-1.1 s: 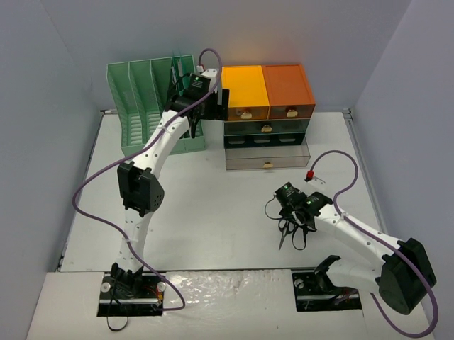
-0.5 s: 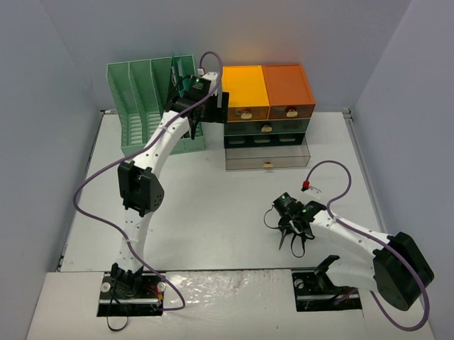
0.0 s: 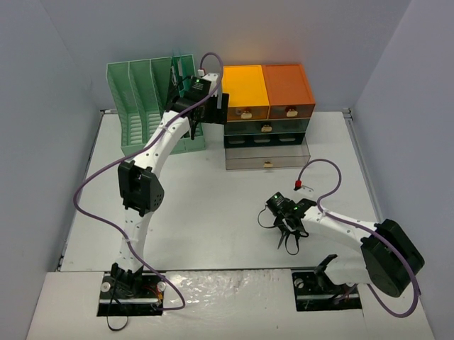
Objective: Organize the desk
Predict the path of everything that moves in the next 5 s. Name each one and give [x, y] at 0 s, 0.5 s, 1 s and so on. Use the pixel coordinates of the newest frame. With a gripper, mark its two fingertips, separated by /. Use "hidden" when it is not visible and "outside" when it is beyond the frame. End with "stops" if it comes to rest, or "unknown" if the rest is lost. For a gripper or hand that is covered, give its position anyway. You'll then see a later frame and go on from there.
black-handled scissors: [284, 232] [281, 230] [261, 179] [262, 151] [258, 135] [262, 145] [266, 154] [267, 150] [265, 142] [267, 149] [267, 151]
robot's right gripper: [285, 224]/[291, 227] [285, 223]/[287, 224] [265, 169]/[267, 170] [270, 144]/[271, 145] [265, 128]/[265, 130] [271, 143]/[271, 145] [277, 153]/[277, 155] [278, 148]/[278, 150] [277, 140]/[277, 142] [277, 145]/[277, 147] [277, 134]/[277, 148]

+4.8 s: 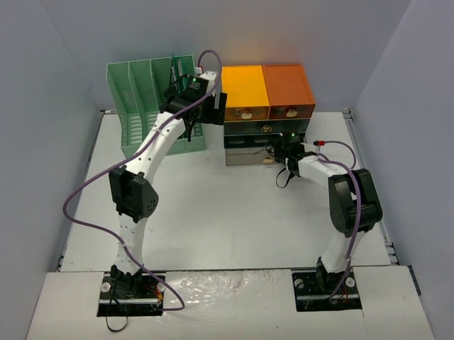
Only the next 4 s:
clear drawer with gold handle: [267, 151] [267, 151] [267, 151] [267, 151] [267, 151] [266, 150] [265, 140] [264, 136] [265, 136]
robot's left gripper: [202, 117]/[222, 120] [202, 118]/[221, 121] [202, 118]/[221, 121] [204, 112]/[224, 116] [222, 94]/[241, 94] [224, 102]/[241, 102] [221, 103]/[240, 103] [218, 103]/[237, 104] [211, 125]/[232, 131]
robot's right gripper: [277, 143]/[277, 148] [277, 132]/[279, 147] [277, 164]/[277, 164] [271, 173]/[271, 173] [270, 172]/[270, 172] [268, 168]/[268, 168] [261, 153]/[261, 153] [258, 142]/[258, 142] [256, 158]/[264, 164]

